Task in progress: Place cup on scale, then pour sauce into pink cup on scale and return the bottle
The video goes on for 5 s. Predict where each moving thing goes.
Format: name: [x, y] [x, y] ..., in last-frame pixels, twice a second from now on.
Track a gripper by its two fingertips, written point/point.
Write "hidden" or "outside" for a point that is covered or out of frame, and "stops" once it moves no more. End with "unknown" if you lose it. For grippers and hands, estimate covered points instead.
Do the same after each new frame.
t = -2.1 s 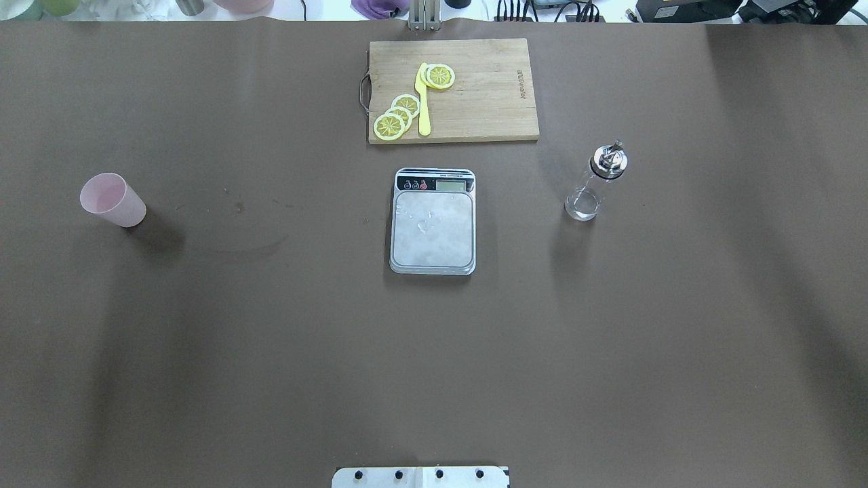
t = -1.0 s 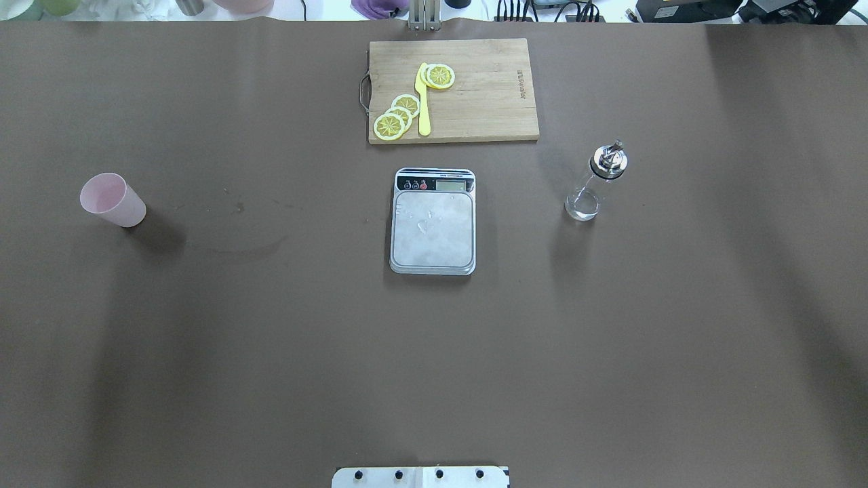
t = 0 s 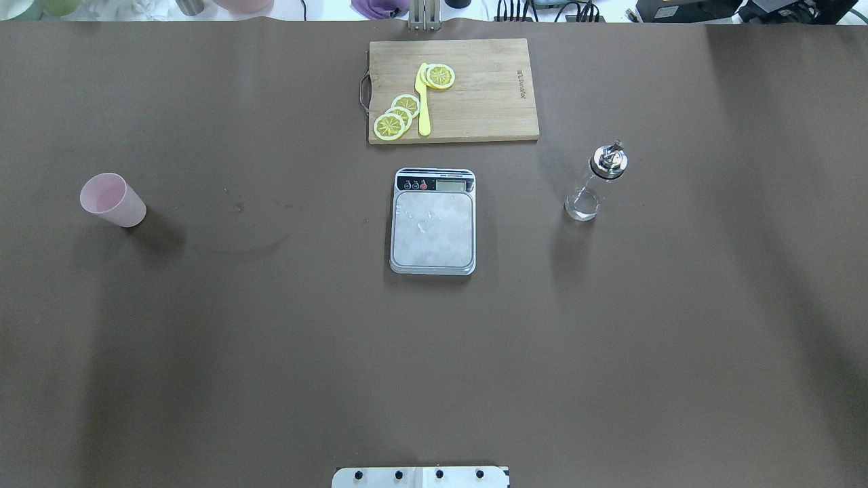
robot's right gripper: outside outside outside outside [836, 236]/[861, 205] [751, 238]/[772, 202] [678, 234]/[697, 197] [657, 226]/[674, 193] [641, 216]/[659, 182] [629, 194]/[647, 165] [632, 193]/[648, 166]

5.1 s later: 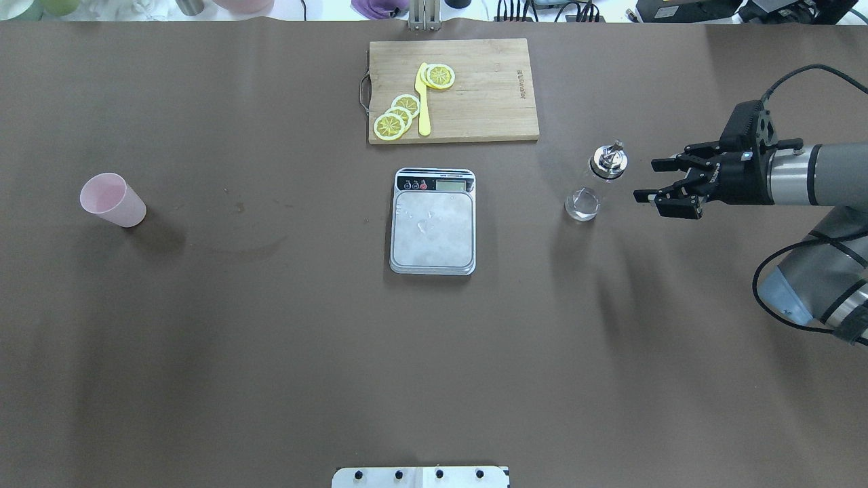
robot's right gripper: [632, 194]/[648, 167] [606, 194]/[627, 158] [597, 193]/[620, 157] [585, 197]/[609, 163] [579, 194]/[604, 161] [573, 188]/[598, 157] [573, 199]/[597, 168] [576, 201]/[600, 171] [575, 196]/[599, 167] [575, 194]/[597, 168] [572, 191]/[590, 169]

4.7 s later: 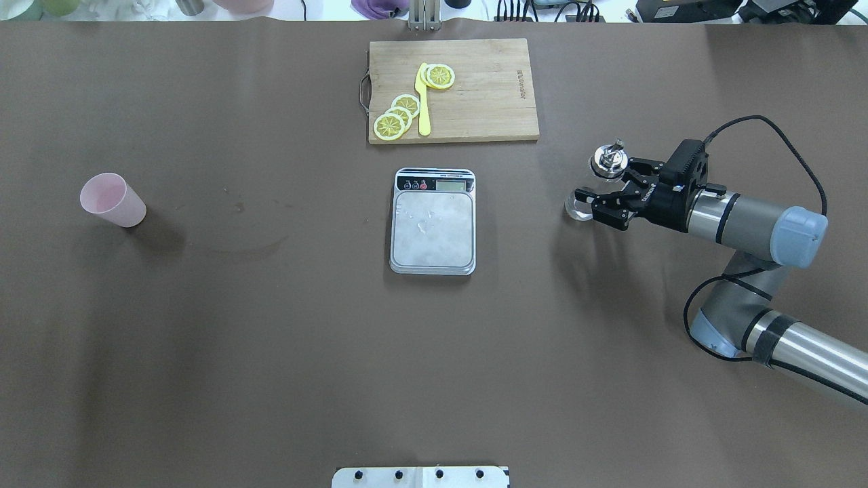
pink plastic cup: [113, 199] [113, 199] [113, 199] [113, 199] [113, 199] [113, 199] [113, 199] [113, 199] [230, 189] [355, 178] [394, 193]
glass bottle with metal spout: [595, 184] [592, 180] [586, 172] [598, 173] [609, 173] [620, 174] [626, 174] [633, 175] [656, 170] [680, 166] [684, 167]
robot's left gripper: outside outside outside outside outside [11, 171]/[58, 168] [61, 186]/[101, 182] [87, 197]/[104, 195] [171, 154]/[173, 154] [332, 175]/[334, 175] [406, 200]/[408, 199]
robot's right gripper: [574, 194]/[595, 168] [570, 189]/[588, 167] [564, 181]/[584, 159] [559, 174]/[580, 152] [571, 180]/[592, 158] [600, 184]/[621, 162] [609, 185]/[630, 163] [610, 185]/[631, 163] [628, 175]/[649, 151] [654, 177]/[676, 151] [662, 181]/[684, 155]

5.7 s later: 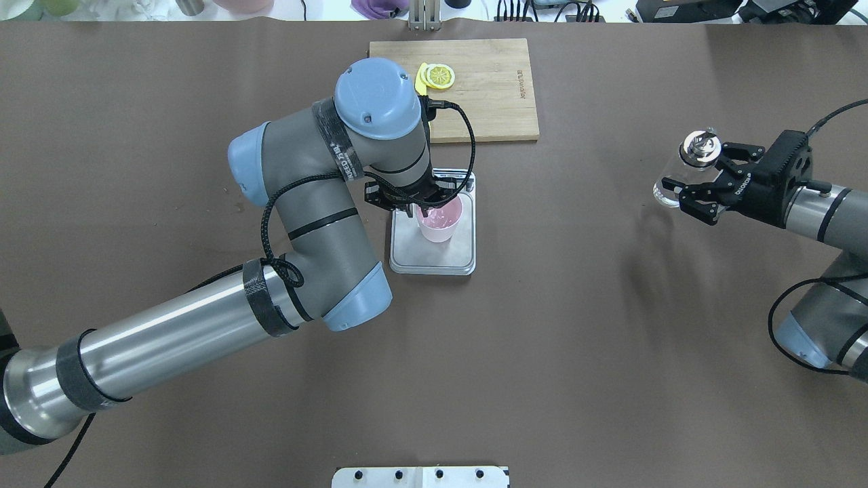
glass bottle with metal spout: [688, 169] [677, 168] [628, 171] [573, 184] [552, 199] [538, 213] [538, 212] [540, 210] [531, 203] [521, 196] [517, 189]
robot's left gripper: [409, 208]/[420, 207] [344, 186]/[396, 185] [237, 166]/[289, 170] [120, 147]/[170, 157] [82, 151]/[132, 163] [76, 156]/[126, 168] [72, 158]/[122, 170] [69, 161]/[119, 173] [52, 163]/[101, 177] [46, 163]/[95, 178] [45, 163]/[94, 178]
robot's right gripper: [661, 181]/[683, 154] [653, 177]/[675, 150] [604, 190]/[629, 161] [552, 209]/[578, 178] [544, 236]/[566, 203] [539, 240]/[558, 205] [537, 237]/[554, 201] [533, 228]/[547, 192] [526, 221]/[537, 184] [525, 214]/[530, 175] [520, 207]/[523, 169]

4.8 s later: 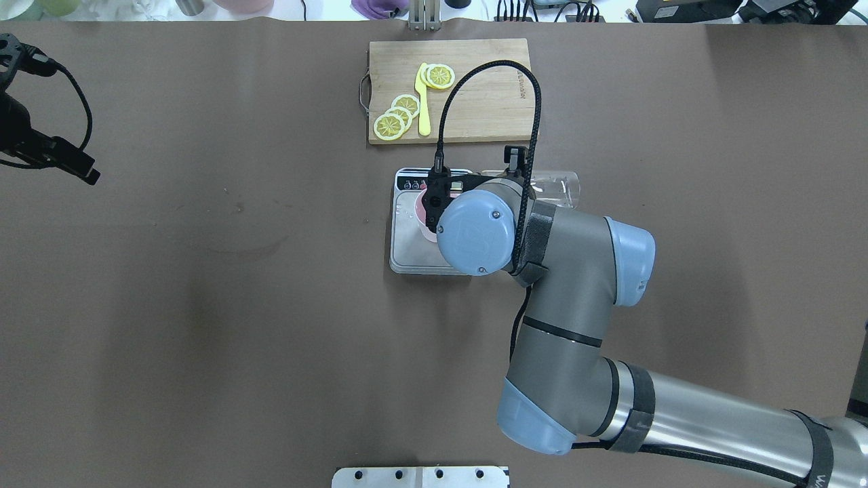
glass bottle with metal spout: [515, 191] [519, 185] [525, 177] [519, 170] [522, 164] [526, 161] [532, 161] [538, 161] [544, 170] [570, 158] [613, 145]
robot's right gripper: [518, 209]/[521, 170] [527, 203]/[527, 164] [535, 197]/[532, 158] [531, 189]/[524, 150] [538, 184]/[527, 145] [544, 180]/[531, 141] [544, 179]/[532, 140] [549, 182]/[541, 142] [547, 192]/[549, 152] [559, 181]/[576, 144] [603, 159]/[629, 128]

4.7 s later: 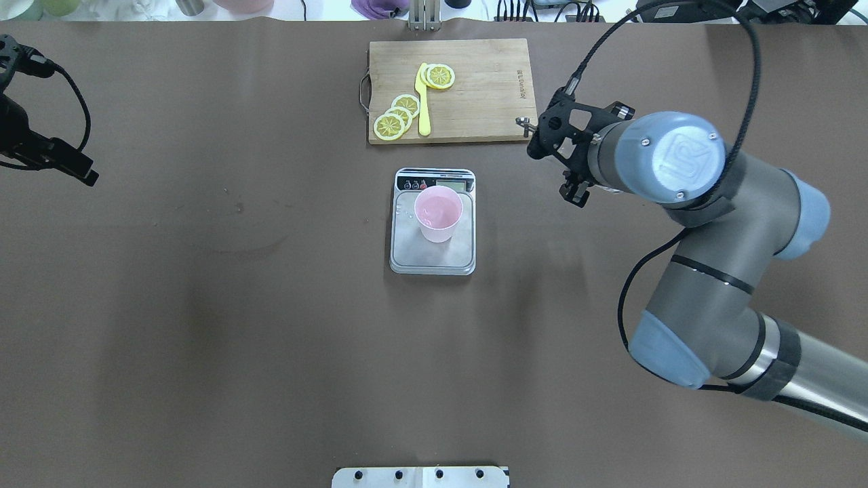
glass bottle with metal spout: [580, 152] [628, 142] [665, 144] [718, 163] [736, 172] [748, 179] [761, 186] [763, 187] [761, 189] [760, 193] [761, 198]
robot's right gripper: [571, 173]/[590, 137] [616, 156]/[644, 127] [644, 158]/[669, 138] [695, 174]/[719, 157] [720, 181]/[743, 163] [731, 189]/[754, 170] [738, 195]/[760, 176] [737, 196]/[759, 176] [737, 198]/[759, 178] [736, 202]/[758, 183] [734, 206]/[755, 186]

